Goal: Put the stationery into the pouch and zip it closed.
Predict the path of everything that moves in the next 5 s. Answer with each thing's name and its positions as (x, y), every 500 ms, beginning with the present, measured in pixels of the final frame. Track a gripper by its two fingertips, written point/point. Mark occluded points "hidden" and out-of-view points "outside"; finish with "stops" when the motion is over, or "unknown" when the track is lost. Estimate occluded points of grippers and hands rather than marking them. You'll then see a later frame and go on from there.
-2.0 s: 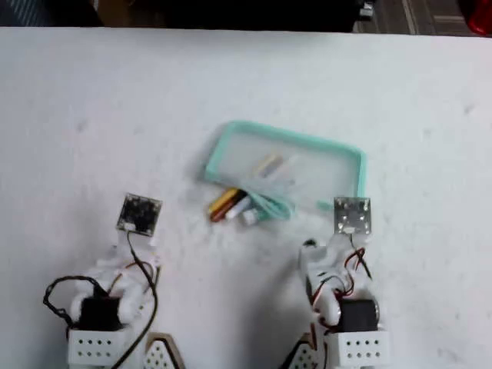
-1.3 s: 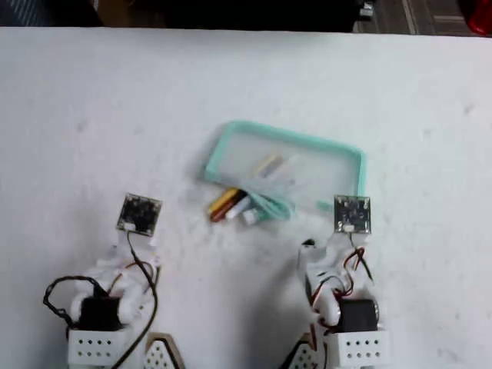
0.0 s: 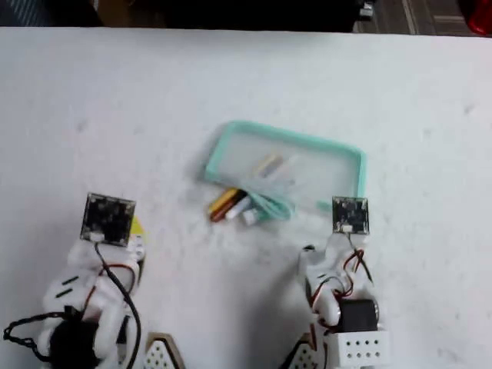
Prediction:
left gripper: (126, 209)/(131, 210) (132, 208)/(137, 209) (139, 201)/(144, 203) (140, 177)/(144, 178) (151, 172)/(154, 173) (160, 179)/(165, 180) (161, 183)/(166, 184) (141, 179)/(146, 181) (128, 178)/(134, 179) stops
right gripper: (312, 246)/(334, 244) (312, 246)/(334, 244) (312, 246)/(334, 244) (312, 246)/(334, 244) (312, 246)/(334, 244) (313, 245)/(334, 244) (319, 231)/(341, 232) (318, 200)/(342, 198) (310, 187)/(334, 176) (277, 188)/(301, 174) (269, 202)/(288, 184)

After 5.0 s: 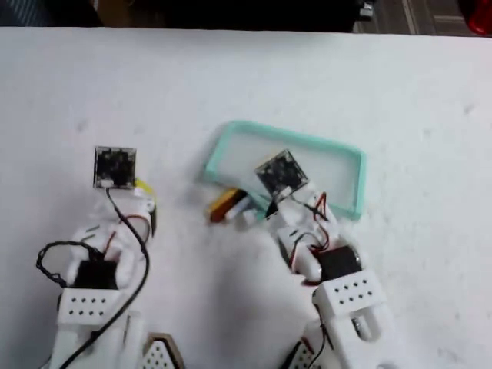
translucent teal zipper pouch: (285, 169) (285, 169) (287, 168) (296, 151) (297, 148) (297, 148) (296, 148) (295, 148) (304, 142) (307, 120) (287, 107)
right gripper: (271, 201)/(291, 184) (237, 203)/(255, 184) (223, 183)/(242, 166) (223, 165)/(243, 152) (221, 168)/(238, 155) (226, 165)/(233, 159) (226, 164)/(231, 160) (226, 156)/(231, 153) (232, 116)/(237, 112) (289, 64)/(296, 61) (322, 29)/(329, 26)

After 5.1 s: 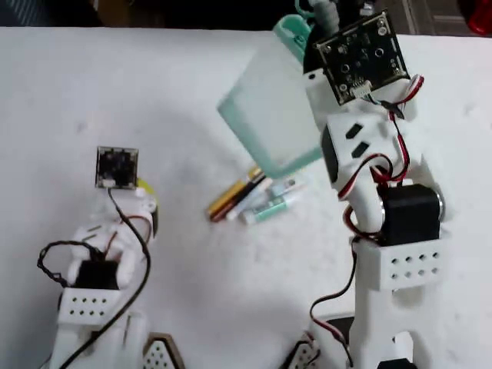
translucent teal zipper pouch: (283, 104) (303, 100) (339, 128) (330, 138) (286, 153) (302, 131) (316, 136) (317, 150) (299, 169) (281, 188) (259, 207)
left gripper: (130, 178)/(135, 178) (130, 178)/(135, 178) (130, 178)/(135, 178) (130, 178)/(135, 178) (130, 178)/(135, 178) (130, 178)/(135, 178) (133, 176)/(149, 180) (149, 175)/(181, 185) (178, 177)/(210, 191) (208, 179)/(240, 197) (198, 187)/(227, 206)
right gripper: (328, 22)/(335, 19) (337, 37)/(343, 34) (387, 65)/(393, 63) (361, 106)/(366, 102) (305, 128)/(310, 124) (340, 67)/(347, 64) (352, 73)/(359, 70) (342, 99)/(348, 95) (316, 118)/(322, 115) (289, 138)/(296, 134) (271, 157)/(277, 153)

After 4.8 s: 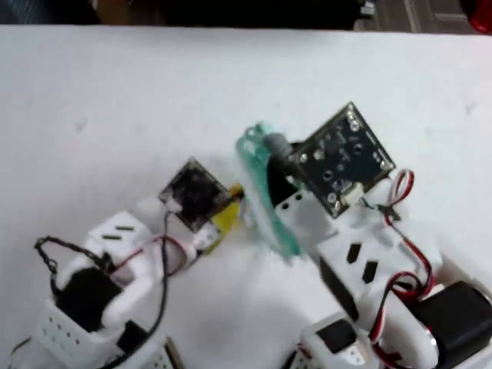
translucent teal zipper pouch: (273, 196) (238, 224) (252, 242) (234, 201) (231, 206) (231, 212) (225, 209) (216, 204) (208, 206) (195, 212) (199, 205)
left gripper: (209, 180)/(239, 201) (182, 197)/(209, 213) (197, 216)/(220, 243) (176, 198)/(200, 228) (166, 212)/(198, 248) (174, 220)/(204, 260) (197, 215)/(217, 258) (201, 212)/(222, 264) (200, 210)/(225, 263) (177, 191)/(212, 236) (165, 185)/(204, 220)
right gripper: (278, 148)/(284, 145) (261, 171)/(267, 166) (225, 215)/(230, 210) (222, 220)/(226, 214) (214, 231)/(217, 226) (208, 244)/(211, 239) (203, 248)/(207, 243) (216, 222)/(219, 217) (217, 207)/(220, 202) (212, 193)/(216, 188) (213, 190)/(216, 185)

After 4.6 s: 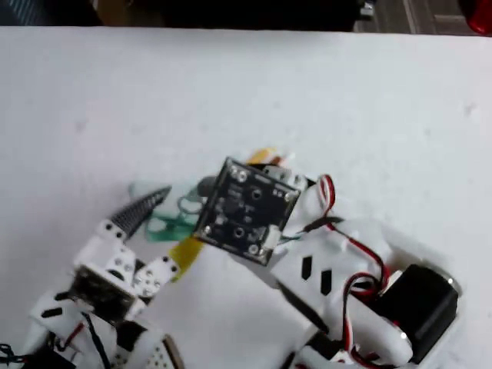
translucent teal zipper pouch: (192, 213) (201, 203) (209, 194) (199, 200) (189, 206) (180, 210) (178, 203) (176, 195) (176, 194) (177, 196) (178, 198)
yellow pen: (238, 181) (236, 178) (233, 176) stops
left gripper: (171, 186)/(209, 229) (163, 184)/(203, 218) (155, 182)/(197, 207) (152, 191)/(198, 218) (149, 200)/(200, 229) (147, 206)/(199, 234) (147, 201)/(192, 219) (147, 197)/(185, 203) (150, 196)/(181, 198) (153, 197)/(178, 200) (156, 198)/(176, 201)
right gripper: (211, 190)/(215, 184) (213, 190)/(217, 185) (214, 191)/(218, 185) (207, 184)/(211, 178) (199, 176)/(203, 171) (192, 171)/(196, 165) (190, 171)/(195, 166) (188, 171)/(193, 166) (185, 168)/(190, 163) (182, 163)/(187, 158) (178, 158)/(183, 153)

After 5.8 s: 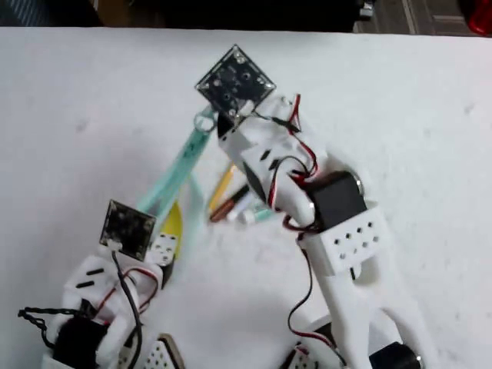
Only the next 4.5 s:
translucent teal zipper pouch: (177, 188) (167, 186) (157, 183) stops
green and white glue stick: (269, 209) (269, 209) (269, 209) (269, 209) (269, 209) (269, 209) (269, 209) (271, 213) (276, 218) (278, 221)
left gripper: (158, 196)/(177, 200) (151, 193)/(167, 195) (143, 190)/(157, 191) (143, 190)/(162, 192) (137, 189)/(177, 193) (135, 189)/(181, 192) stops
right gripper: (218, 106)/(223, 102) (243, 128)/(259, 118) (269, 149)/(294, 134) (295, 156)/(320, 149) (286, 162)/(308, 159) (282, 160)/(304, 165) (273, 159)/(296, 164) (272, 159)/(289, 163) (274, 159)/(285, 162) (274, 159)/(284, 162)

